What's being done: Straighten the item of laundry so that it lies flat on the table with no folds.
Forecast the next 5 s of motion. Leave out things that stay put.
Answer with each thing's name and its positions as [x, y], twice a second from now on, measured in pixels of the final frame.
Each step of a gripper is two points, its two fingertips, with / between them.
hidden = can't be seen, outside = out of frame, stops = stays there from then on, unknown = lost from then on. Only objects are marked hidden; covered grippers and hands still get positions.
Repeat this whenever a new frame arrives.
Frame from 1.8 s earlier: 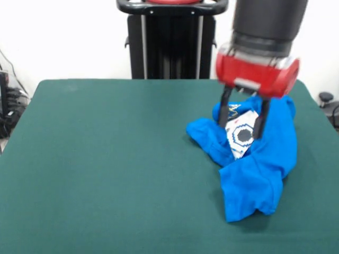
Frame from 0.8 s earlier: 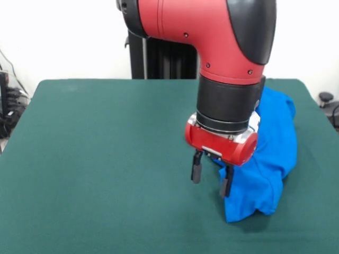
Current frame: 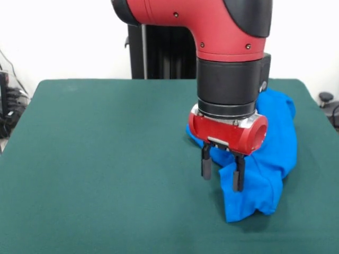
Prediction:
blue printed T-shirt: [253, 152] [253, 152] [253, 152] [253, 152] [253, 151] [253, 150] [254, 147] [258, 143] [265, 141] [270, 146] [272, 152]
gripper: [236, 191]/[213, 182] [243, 200]/[220, 190] [250, 209]/[228, 199] [243, 214]/[224, 205] [249, 210]/[228, 201] [235, 204]/[235, 204] [238, 185]/[238, 185] [271, 141]/[271, 141] [332, 121]/[332, 121] outside outside

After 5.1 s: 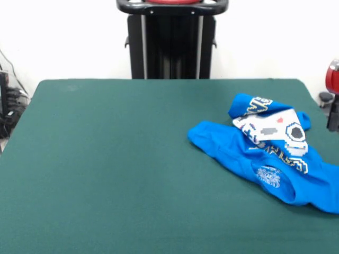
blue printed T-shirt: [273, 153] [273, 153] [273, 153] [273, 153] [273, 153] [273, 153] [273, 153] [273, 153] [273, 153] [273, 153] [258, 153]
gripper: outside outside outside/[317, 96] [269, 116]/[249, 106] [199, 128]/[185, 118] [174, 132]/[163, 122] [195, 134]/[184, 125] [221, 137]/[208, 128] [220, 147]/[208, 138] [218, 152]/[210, 147] [198, 144]/[198, 144]

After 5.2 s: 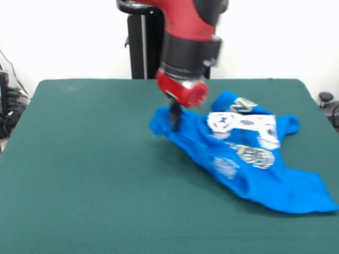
blue printed T-shirt: [248, 153] [148, 142] [93, 138] [85, 144] [81, 152] stops
gripper: [176, 131]/[176, 131] [88, 83]/[88, 83] [34, 67]/[34, 67] [47, 84]/[47, 84] [75, 99]/[65, 91] [88, 96]/[76, 89] [93, 99]/[81, 91] [114, 109]/[102, 102] [144, 122]/[131, 115] [168, 131]/[155, 125] [172, 132]/[160, 125]

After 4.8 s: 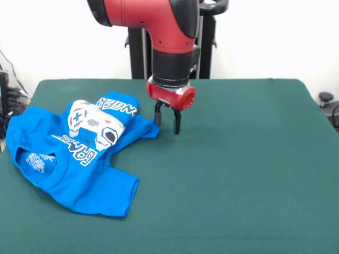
gripper: [174, 133]/[161, 127] [167, 130]/[155, 123] [161, 127]/[149, 120] [158, 125]/[145, 117] [157, 125]/[145, 118] [151, 117]/[138, 109] [144, 101]/[132, 94] [150, 106]/[138, 99] [163, 120]/[150, 113] [163, 135]/[151, 127] [141, 130]/[139, 128]

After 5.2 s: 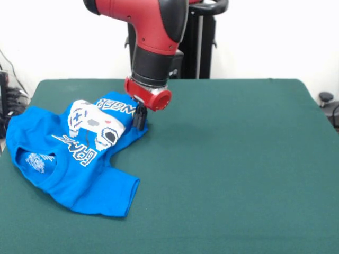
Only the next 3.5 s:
blue printed T-shirt: [78, 153] [77, 153] [89, 156] [112, 160] [141, 158] [181, 143] [197, 137] [198, 140]
gripper: [139, 129]/[139, 129] [131, 130]/[131, 130] [156, 125]/[156, 125] [185, 129]/[185, 129] [215, 127]/[215, 127] [228, 81]/[228, 81] [223, 58]/[223, 58] [224, 70]/[224, 70]

